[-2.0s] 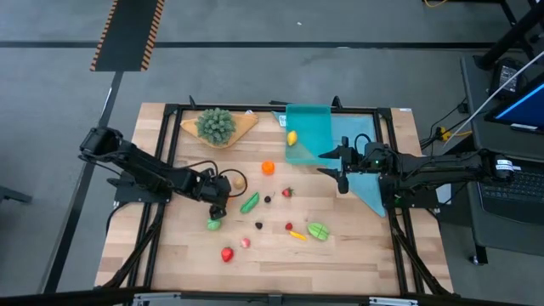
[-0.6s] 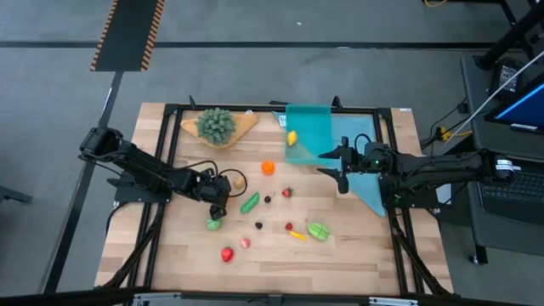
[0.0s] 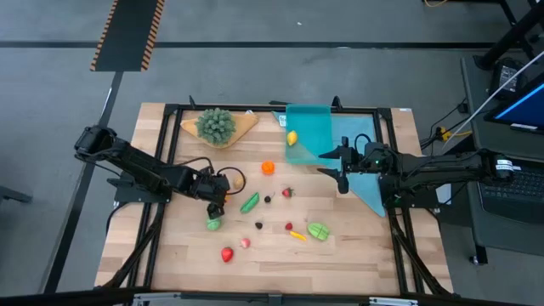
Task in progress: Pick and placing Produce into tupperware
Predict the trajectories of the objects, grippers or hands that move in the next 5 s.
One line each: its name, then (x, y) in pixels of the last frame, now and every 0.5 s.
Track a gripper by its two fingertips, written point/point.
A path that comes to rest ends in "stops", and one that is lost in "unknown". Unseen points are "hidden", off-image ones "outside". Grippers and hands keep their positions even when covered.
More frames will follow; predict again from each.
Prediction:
orange toy fruit: (220, 198) (232, 186) (243, 176) (256, 168) (272, 162) (282, 157) stops
robot's left gripper: (223, 189)/(226, 200) (233, 180)/(235, 193) (247, 169)/(247, 183) (258, 162)/(258, 175) (275, 155)/(275, 168) (286, 152)/(286, 165) (287, 148)/(286, 162) stops
robot's right gripper: (317, 169)/(319, 157) (317, 169)/(319, 157) (317, 168)/(318, 157) (317, 167)/(318, 157) (312, 167)/(314, 155) (304, 164)/(308, 154) (289, 160)/(293, 150) (280, 159)/(284, 148) stops

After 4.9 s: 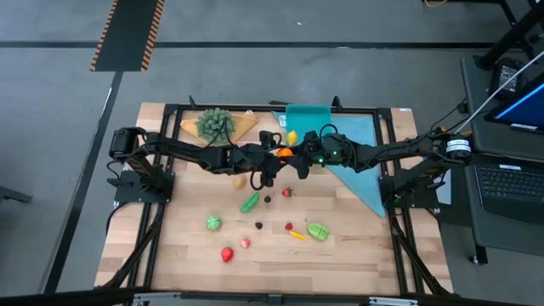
orange toy fruit: (285, 155) (285, 156) (285, 156) (295, 146) (311, 137) (317, 134) (313, 130) (310, 127) (305, 121) (301, 116) (298, 117)
robot's left gripper: (287, 146)/(287, 162) (279, 137)/(280, 153) (270, 142)/(271, 160) (245, 148)/(248, 165) (239, 147)/(242, 164) (237, 148)/(241, 165) (226, 145)/(230, 162) stops
robot's right gripper: (281, 159)/(284, 152) (280, 159)/(284, 153) (282, 160)/(284, 152) (291, 148)/(294, 141) (309, 139)/(313, 130) (315, 143)/(319, 133) (316, 145)/(319, 135) (308, 138)/(313, 128) (303, 127)/(307, 118) (299, 121)/(303, 113) (294, 122)/(299, 115)

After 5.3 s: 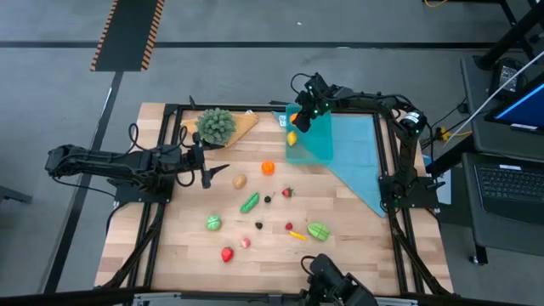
robot's left gripper: (226, 147)/(230, 164) (226, 147)/(230, 164) (226, 147)/(229, 165) (226, 147)/(229, 165) (225, 148)/(228, 165) (224, 155)/(225, 173) (225, 164)/(224, 182) stops
robot's right gripper: (293, 123)/(297, 117) (293, 123)/(298, 116) (293, 124)/(298, 116) (290, 119)/(297, 110) (296, 120)/(301, 110) (304, 146)/(307, 132) (303, 164)/(306, 149) (302, 165)/(305, 149) (309, 177)/(311, 161) (322, 202)/(324, 185) (328, 223)/(330, 206)

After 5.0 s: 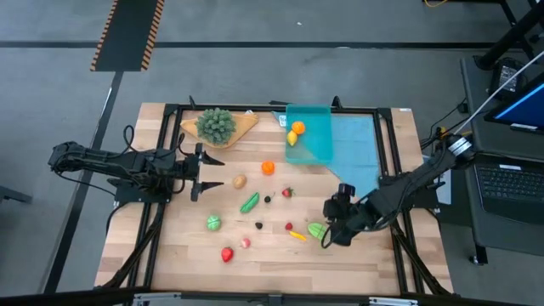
robot's right gripper: (328, 223)/(330, 206) (327, 230)/(329, 214) (324, 234)/(328, 217) (321, 242)/(324, 226) (316, 241)/(321, 225) (313, 237)/(316, 222) (310, 234)/(312, 219) (309, 236)/(311, 220) (308, 233)/(310, 219) (308, 232)/(311, 220) (309, 218)/(312, 206)

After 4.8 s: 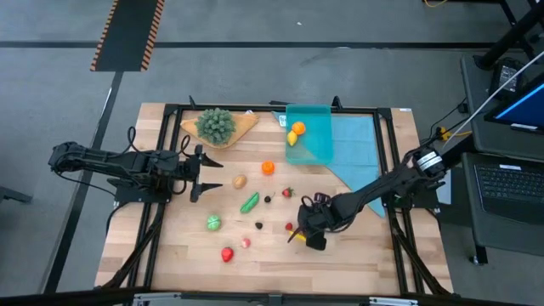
light green toy lettuce: hidden hidden (323, 179) (324, 173) (323, 159) (320, 143) (317, 127) (321, 120) (318, 120) (314, 120) (313, 121)
robot's left gripper: (224, 167)/(223, 185) (223, 168)/(222, 185) (223, 168)/(222, 185) (224, 167)/(223, 184) (225, 152)/(226, 170) (223, 143)/(227, 160) stops
robot's right gripper: (309, 229)/(311, 217) (314, 195)/(318, 183) (317, 186)/(320, 174) (318, 183)/(319, 171) (318, 161)/(322, 150) (319, 144)/(325, 135) (310, 130)/(318, 122) (316, 126)/(325, 120) (315, 127)/(323, 120) (311, 125)/(319, 119) (310, 123)/(318, 118)

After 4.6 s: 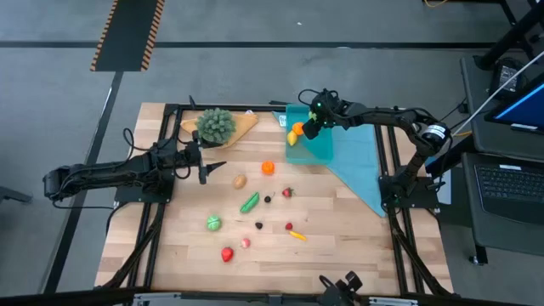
robot's left gripper: (223, 146)/(226, 162) (223, 146)/(226, 162) (223, 146)/(226, 162) (223, 146)/(226, 162) (223, 146)/(227, 162) (226, 152)/(227, 169) (225, 156)/(226, 172) (223, 161)/(227, 176) (229, 167)/(239, 179) stops
robot's right gripper: (310, 123)/(318, 118) (310, 123)/(318, 118) (306, 121)/(317, 112) (299, 125)/(308, 114) (287, 146)/(292, 131) (283, 164)/(285, 147) (289, 171)/(288, 154) stops

